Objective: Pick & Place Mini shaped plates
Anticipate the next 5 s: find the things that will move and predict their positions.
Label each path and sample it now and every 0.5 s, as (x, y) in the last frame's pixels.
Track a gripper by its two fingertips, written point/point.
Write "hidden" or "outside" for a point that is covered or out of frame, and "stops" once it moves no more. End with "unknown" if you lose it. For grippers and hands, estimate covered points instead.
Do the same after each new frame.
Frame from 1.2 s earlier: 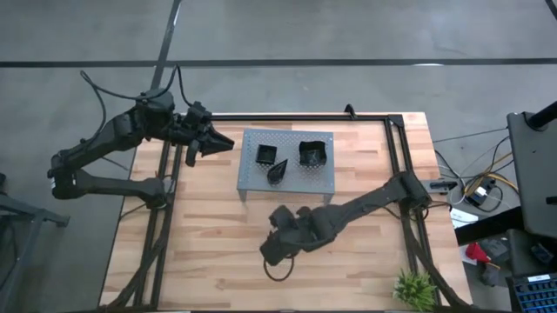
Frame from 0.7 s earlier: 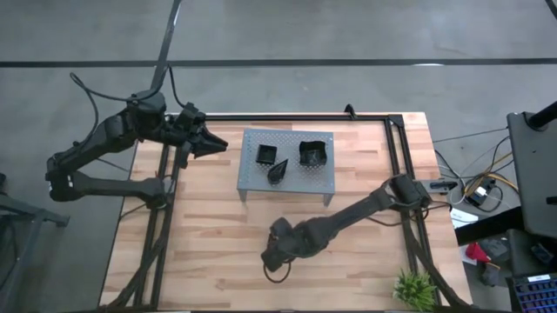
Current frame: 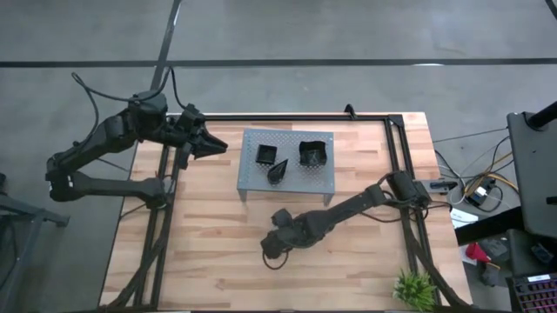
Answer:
robot's left gripper: (226, 147)/(225, 150) (226, 147)/(226, 150) (226, 147)/(226, 150) (226, 147)/(226, 150) (225, 148)/(224, 152) (223, 148)/(223, 151) (221, 148)/(220, 151) (219, 148)/(218, 151) (219, 148)/(218, 151) (213, 153)/(213, 153) (201, 167)/(201, 167)
robot's right gripper: (273, 239)/(278, 236) (271, 239)/(276, 236) (274, 239)/(275, 239) (260, 239)/(260, 239) (268, 206)/(268, 206) (280, 171)/(280, 171) (282, 166)/(282, 166) (283, 164)/(283, 164) (279, 163)/(287, 163) (279, 176)/(279, 176) (289, 185)/(289, 185)

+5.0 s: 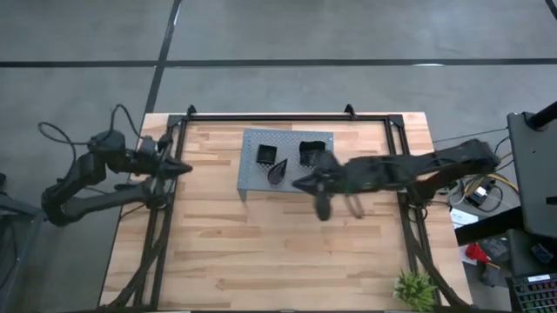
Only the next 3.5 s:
robot's left gripper: (201, 167)/(201, 167) (201, 167)/(201, 167) (216, 171)/(216, 171) (219, 169)/(219, 169) stops
robot's right gripper: (289, 185)/(289, 185) (336, 174)/(336, 174) (356, 174)/(356, 173) (358, 167)/(358, 167) stops

